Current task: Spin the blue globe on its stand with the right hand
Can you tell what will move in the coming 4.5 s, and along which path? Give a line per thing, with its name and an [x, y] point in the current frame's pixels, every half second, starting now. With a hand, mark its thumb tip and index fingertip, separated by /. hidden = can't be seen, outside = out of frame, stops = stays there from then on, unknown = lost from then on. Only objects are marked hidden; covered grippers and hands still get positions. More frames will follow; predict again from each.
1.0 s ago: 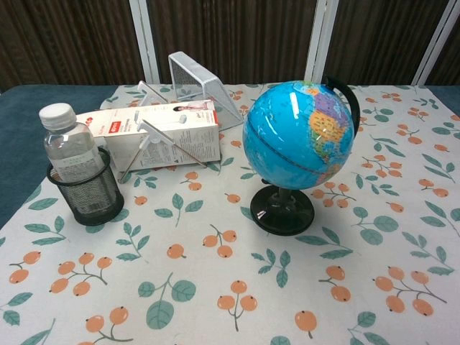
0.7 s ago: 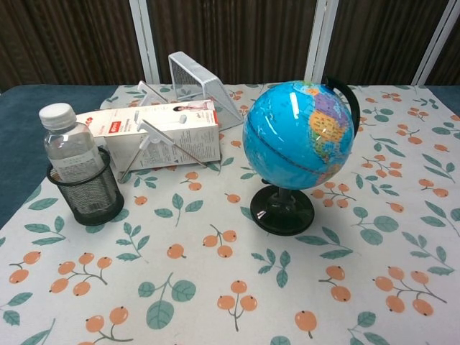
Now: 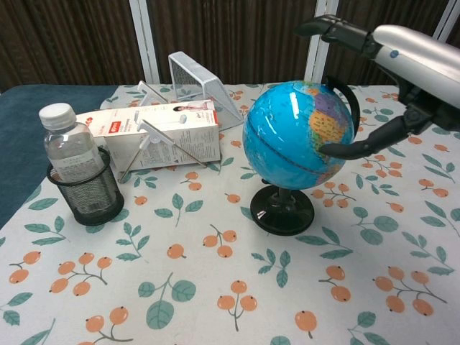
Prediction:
right robot hand: [321, 149]/[296, 31] [295, 154]/[272, 40] [316, 150]/[298, 44] [339, 145]/[323, 48] [357, 148]/[341, 51] [356, 161]/[334, 50] [326, 158]/[304, 47] [337, 155]/[316, 54] [349, 148]/[333, 57] outside

